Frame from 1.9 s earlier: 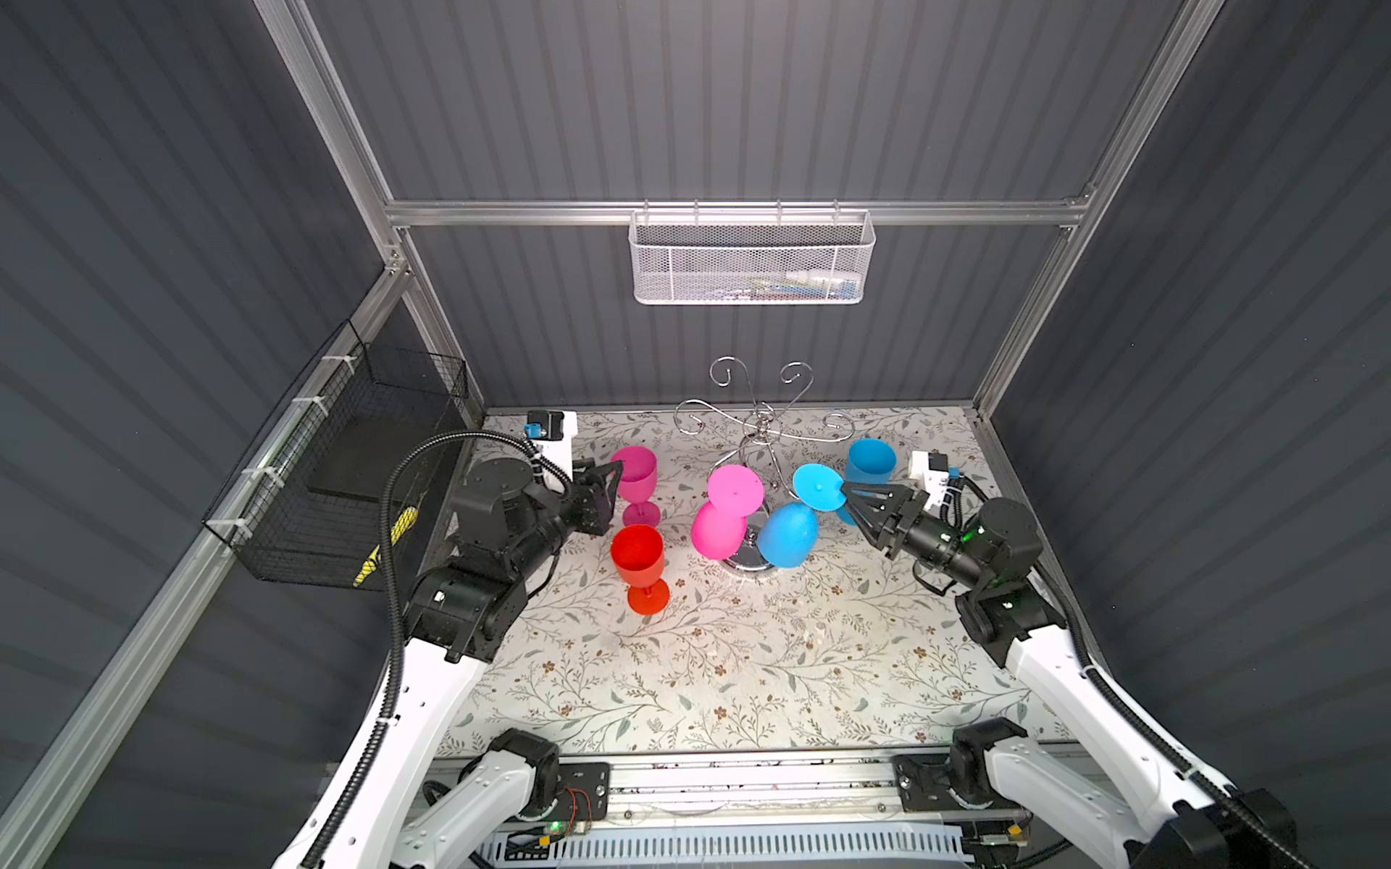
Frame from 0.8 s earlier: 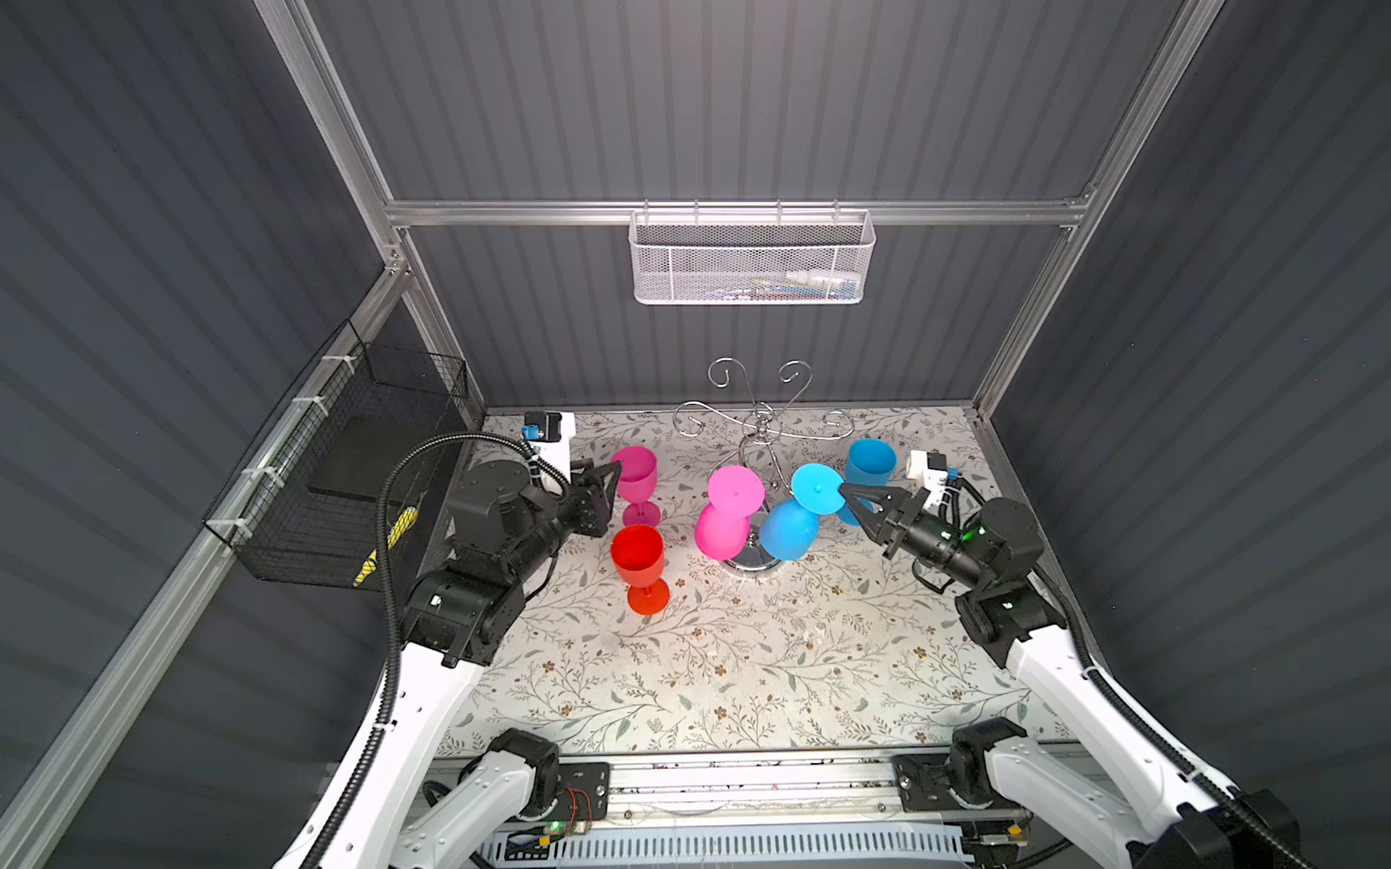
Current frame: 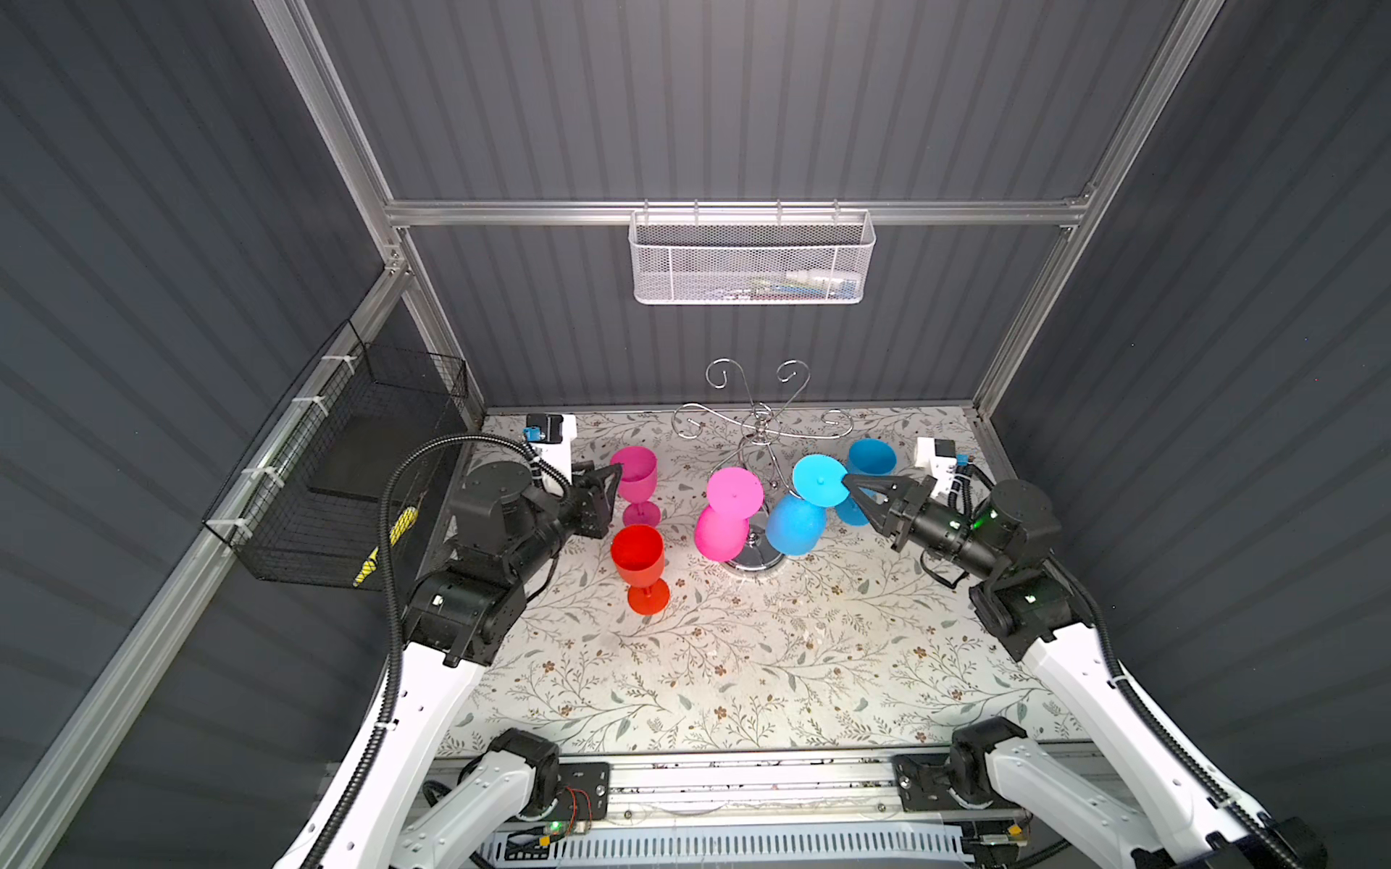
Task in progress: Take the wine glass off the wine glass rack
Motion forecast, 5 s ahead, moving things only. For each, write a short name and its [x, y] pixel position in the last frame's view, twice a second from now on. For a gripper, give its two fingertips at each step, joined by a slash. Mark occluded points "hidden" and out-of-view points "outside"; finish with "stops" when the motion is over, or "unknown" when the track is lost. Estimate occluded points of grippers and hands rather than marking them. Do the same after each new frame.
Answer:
blue plastic wine glass: [804, 508] [791, 502] [796, 500] [796, 500] [799, 499] [801, 493] [808, 489] [858, 485] [892, 438] [864, 403] [836, 402]
robot's left gripper: [594, 465]/[619, 468] [592, 468]/[617, 471] [590, 469]/[616, 472] [588, 474]/[613, 477] [588, 474]/[613, 477] [588, 475]/[613, 479] [586, 477]/[611, 481] [590, 477]/[615, 480] [651, 421]/[676, 415] [739, 414]/[748, 401] [809, 422]/[804, 412]
robot's right gripper: [844, 479]/[844, 481] [828, 468]/[828, 470] [824, 469]/[825, 470] [822, 460]/[822, 462] [825, 458]/[825, 460] [821, 454]/[822, 456] [834, 449]/[834, 451] [884, 457]/[885, 459] [939, 423]/[940, 424] [893, 432]/[894, 430] [859, 480]/[860, 476]

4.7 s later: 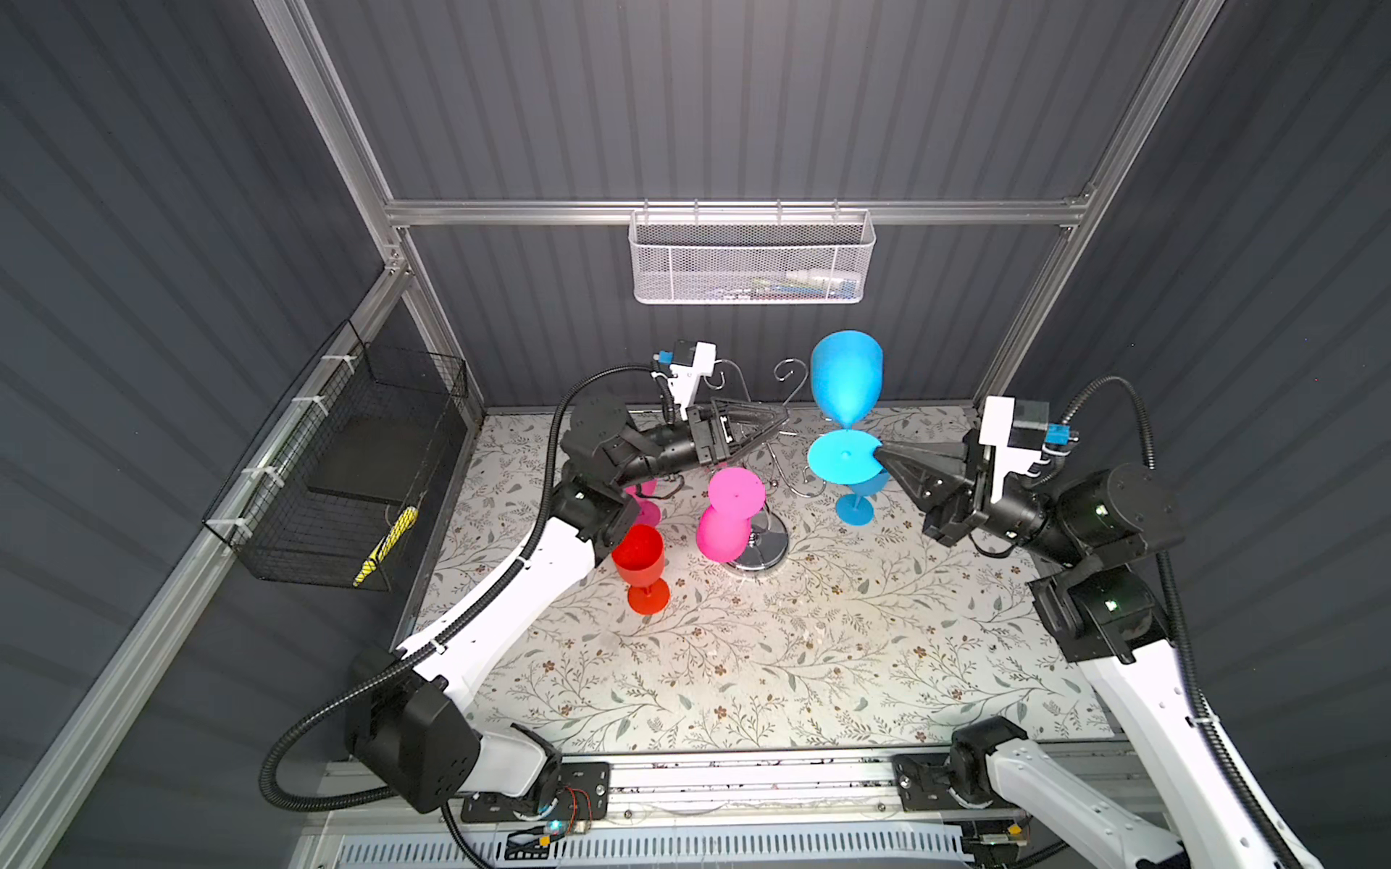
blue plastic wine glass: [845, 400] [832, 403] [825, 407] [825, 407] [826, 408] [785, 348] [762, 379] [747, 406] [749, 419] [757, 425] [760, 430]
robot's left gripper: [776, 421]/[782, 411] [824, 437]/[819, 429] [830, 457]/[830, 456] [835, 460]/[835, 459] [835, 466]/[835, 465] [801, 405]/[804, 408] [720, 401]/[726, 407] [695, 418]/[699, 425] [702, 421]/[704, 427] [710, 425]/[711, 431] [713, 427]/[715, 434]
robot's right gripper: [876, 451]/[877, 448] [855, 485]/[856, 481] [851, 491]/[852, 488] [840, 501]/[841, 498] [834, 504]/[837, 495] [855, 521]/[902, 433] [937, 395]/[985, 390] [877, 390]/[906, 397] [815, 423]/[836, 437] [805, 434]/[814, 442] [809, 439]/[810, 440]

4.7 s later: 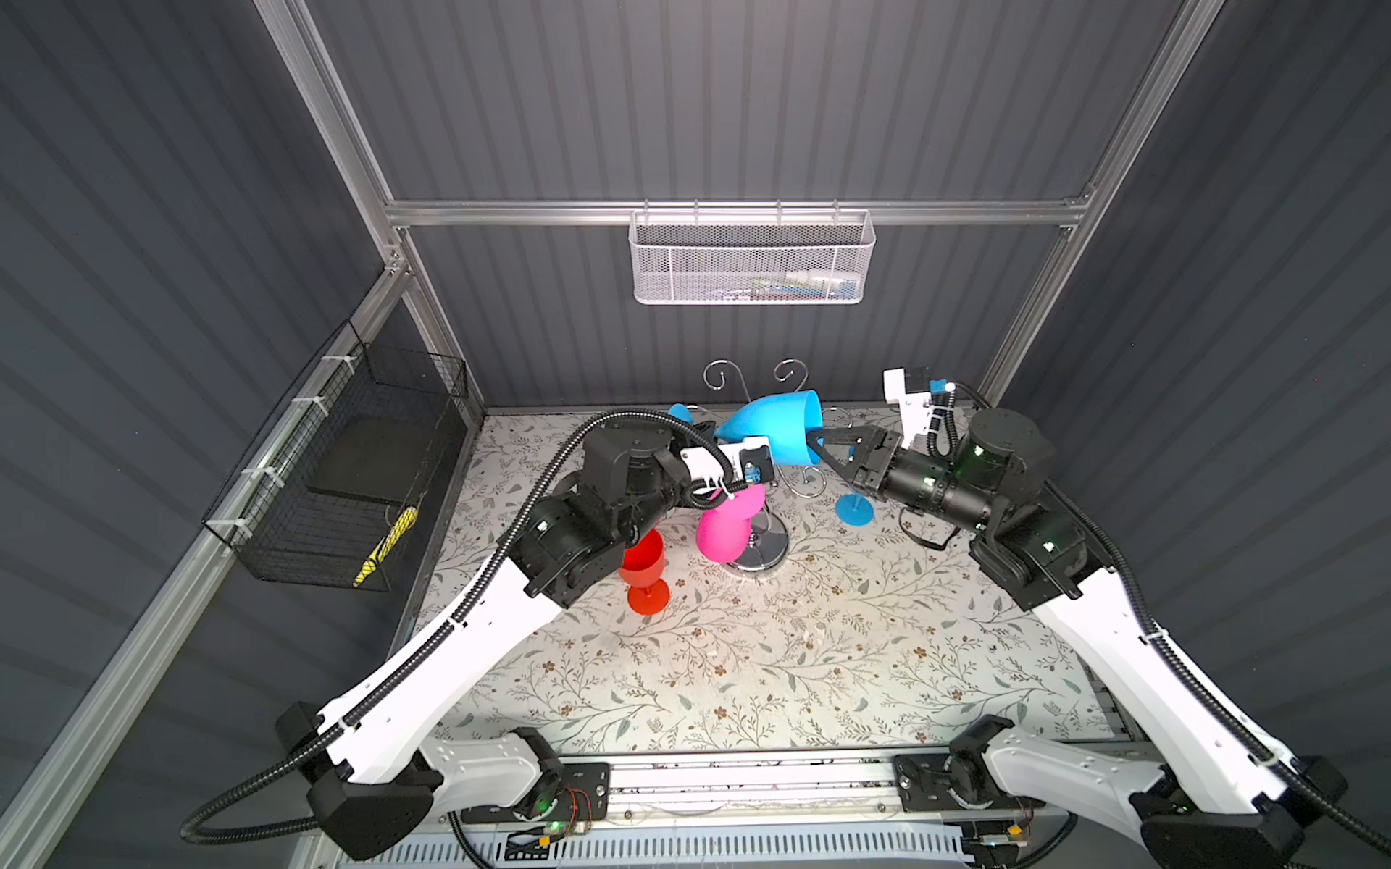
blue plastic wine glass: [761, 428] [759, 432] [778, 414] [862, 375] [986, 390] [968, 489] [906, 555] [883, 560] stops
robot's left gripper: [713, 426]/[714, 432] [713, 415]/[722, 455] [681, 409]/[715, 476] [639, 403]/[703, 465] [636, 414]/[702, 469] [631, 421]/[699, 473] [623, 425]/[693, 475] [622, 433]/[690, 482] stops
robot's right gripper: [806, 437]/[811, 442] [807, 440]/[807, 441] [821, 424]/[822, 425] [914, 382]/[915, 382] [1041, 407]/[1044, 408] [1007, 488]/[1010, 488] [938, 552]/[941, 552] [913, 547]/[915, 547] stops

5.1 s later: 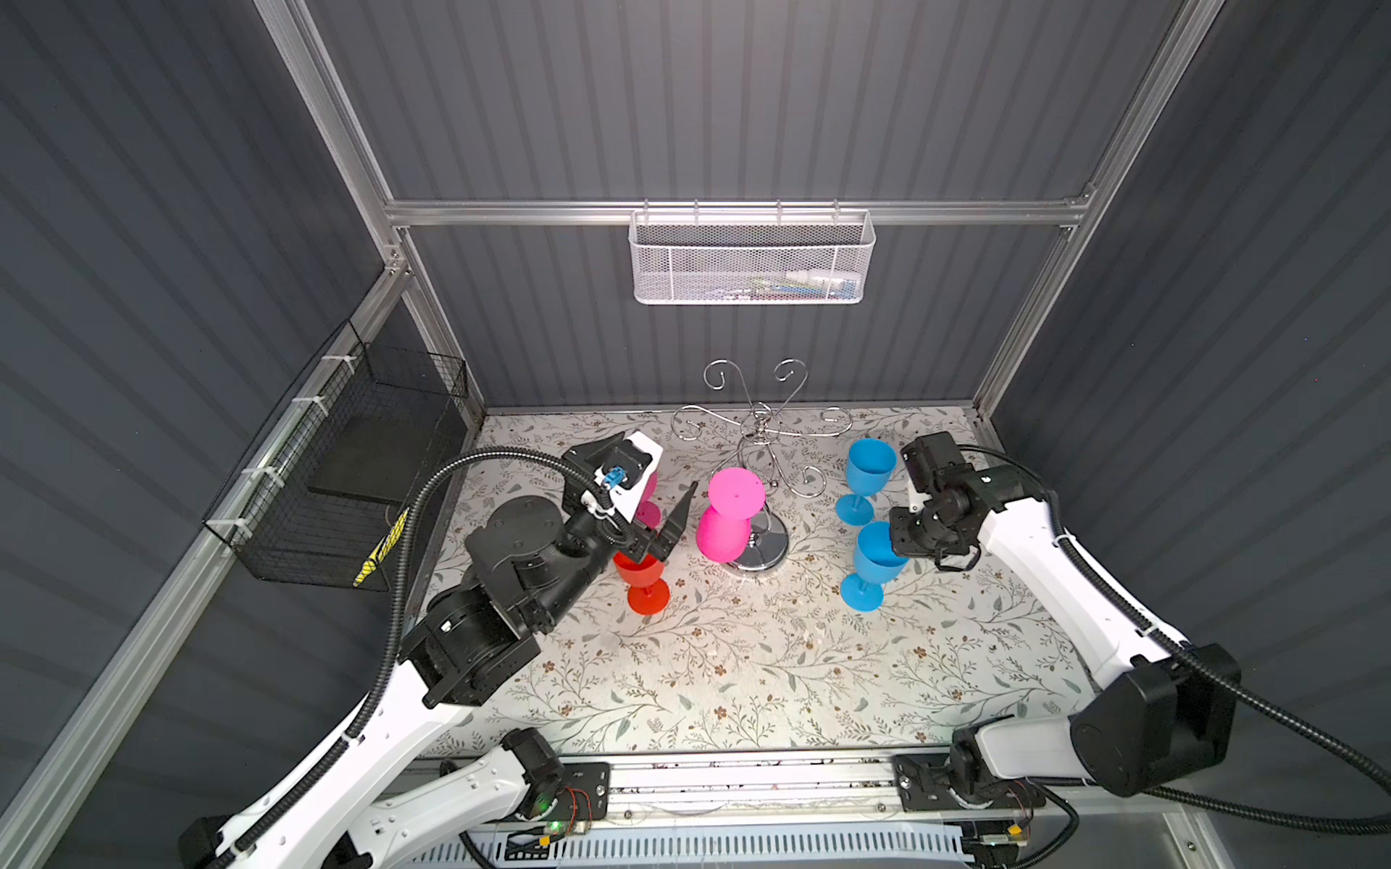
robot's left gripper: [628, 438]/[695, 486] [622, 435]/[691, 479] [621, 432]/[692, 466] [647, 457]/[707, 467] [699, 512]/[728, 501] [710, 518]/[726, 508] [719, 510]/[726, 503] [720, 504]/[724, 499] stops
robot's right gripper: [904, 545]/[913, 546] [903, 527]/[918, 528] [897, 486]/[911, 490] [882, 494]/[895, 498] stops

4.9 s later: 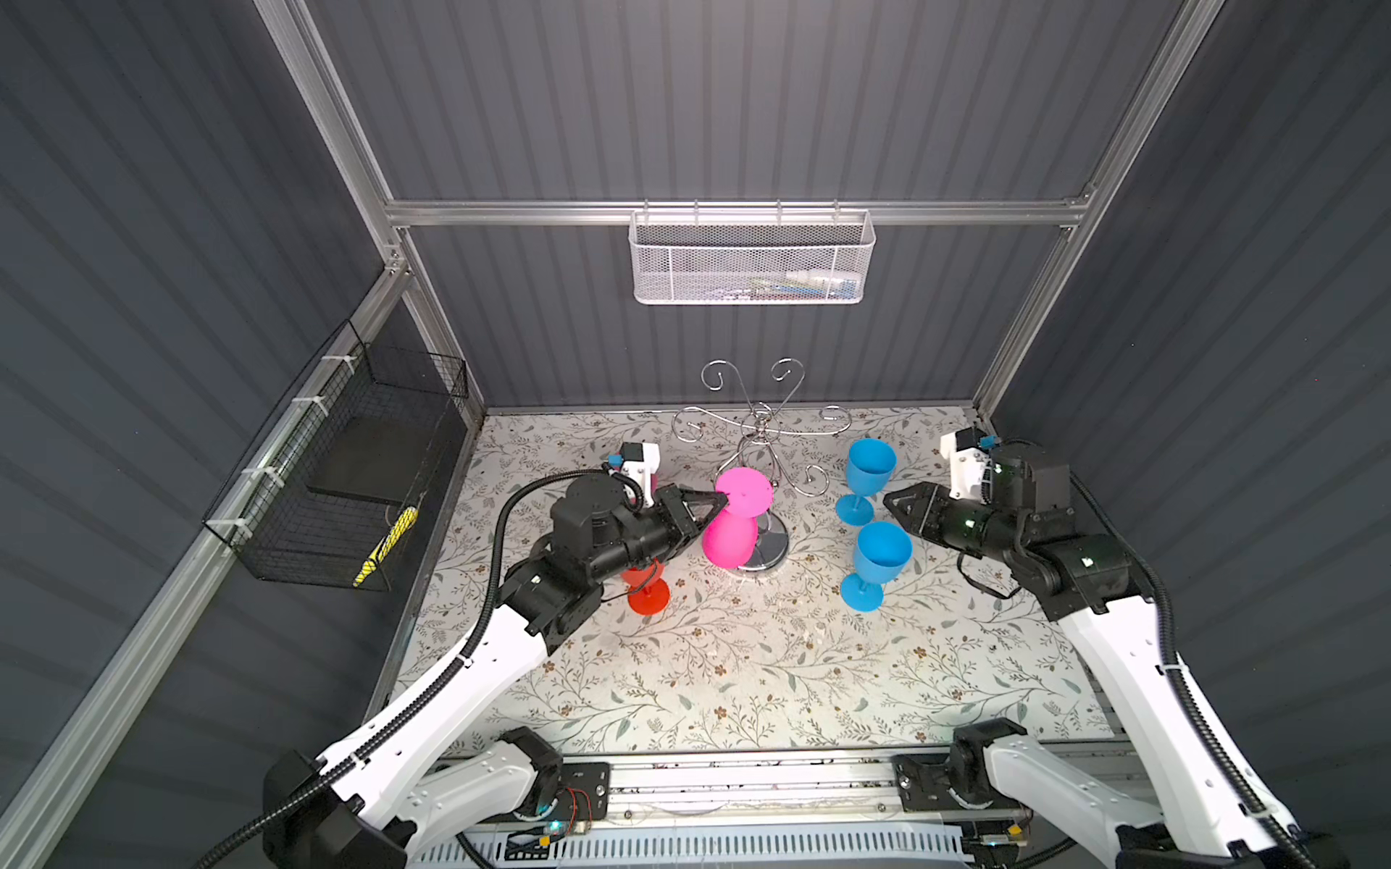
pink plastic wine glass: [735, 521] [733, 518] [733, 505] [724, 495] [714, 496] [713, 489] [727, 484] [742, 501] [757, 519] [766, 537] [812, 527]
robot's left gripper: [723, 500]/[725, 498] [723, 499]/[723, 499] [717, 489]/[717, 488] [706, 481]/[706, 480] [696, 484]/[696, 483] [700, 477]/[701, 477] [721, 463]/[722, 462] [742, 478]/[743, 478] [747, 499]/[747, 499] [746, 527]/[746, 527] [787, 546]/[787, 546]
robot's right gripper: [885, 498]/[898, 504] [886, 498]/[899, 504] [887, 498]/[900, 504] [885, 503]/[897, 509] [885, 503]/[897, 509] [886, 503]/[899, 509] [887, 505]/[899, 510] [887, 505]/[899, 510] [887, 505]/[899, 511] [897, 505]/[909, 510] [915, 502]/[929, 507]

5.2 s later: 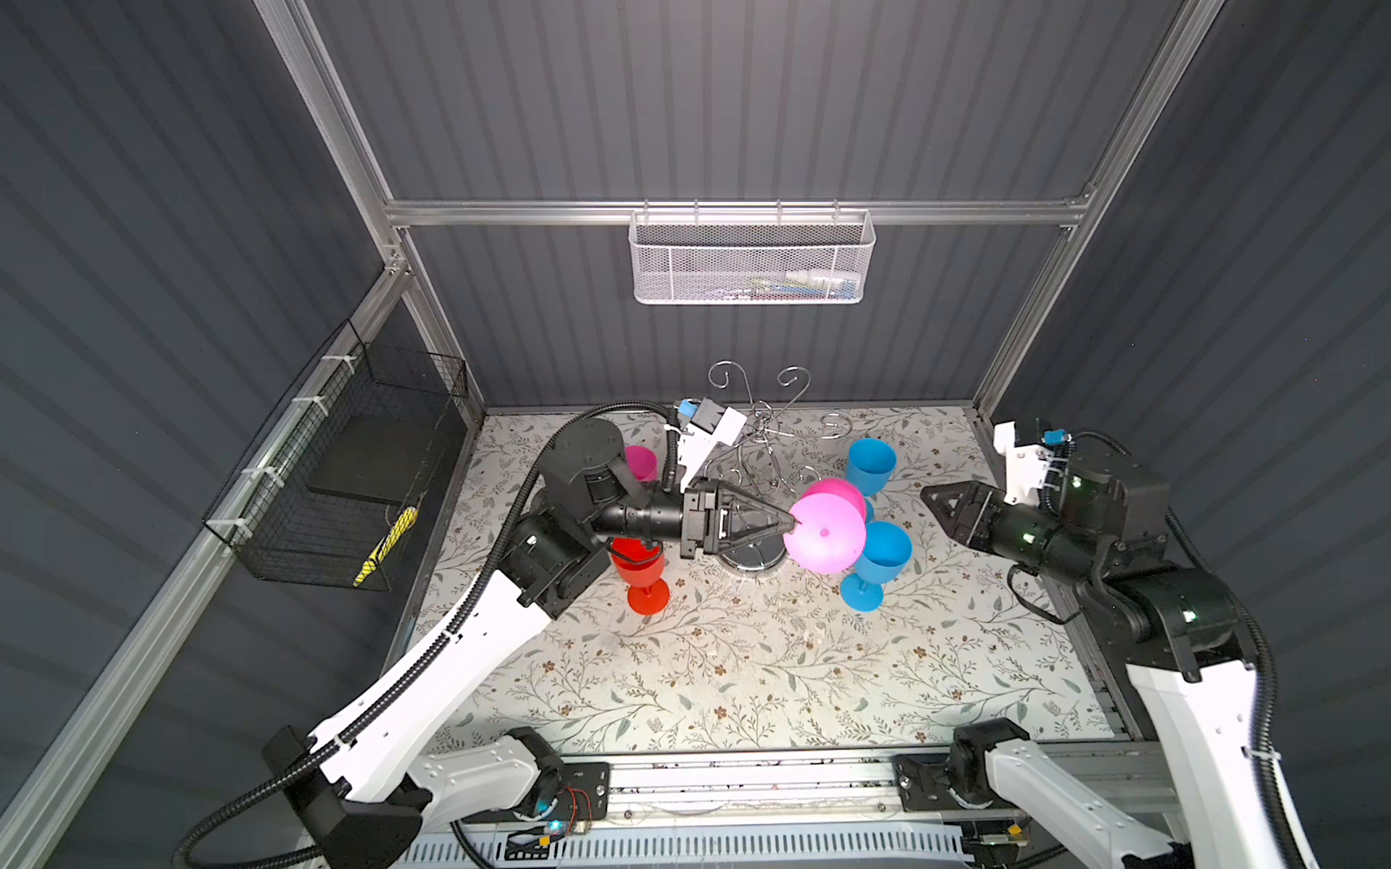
pink plastic wine glass: [830, 524] [802, 410] [807, 374] [822, 387] [834, 382] [846, 368] [866, 365] [900, 410] [869, 455] [844, 469] [835, 477]
robot's left gripper: [792, 522]/[792, 523] [776, 443]/[776, 445] [797, 450]/[797, 451] [811, 470]/[811, 472] [810, 473]/[810, 474] [808, 468]/[810, 475] [745, 407]/[775, 435] [745, 383]/[761, 385] [767, 414]/[777, 412] [773, 435]/[783, 433] [790, 471]/[801, 471]
robot's right gripper: [923, 491]/[937, 497] [924, 426]/[931, 428] [877, 398]/[878, 402] [832, 425]/[834, 430] [819, 439]/[820, 442] [817, 438]/[818, 440] [862, 408]/[867, 408] [906, 454]/[913, 450] [894, 487]/[900, 480] [874, 494]/[878, 486] [869, 498]/[873, 490]

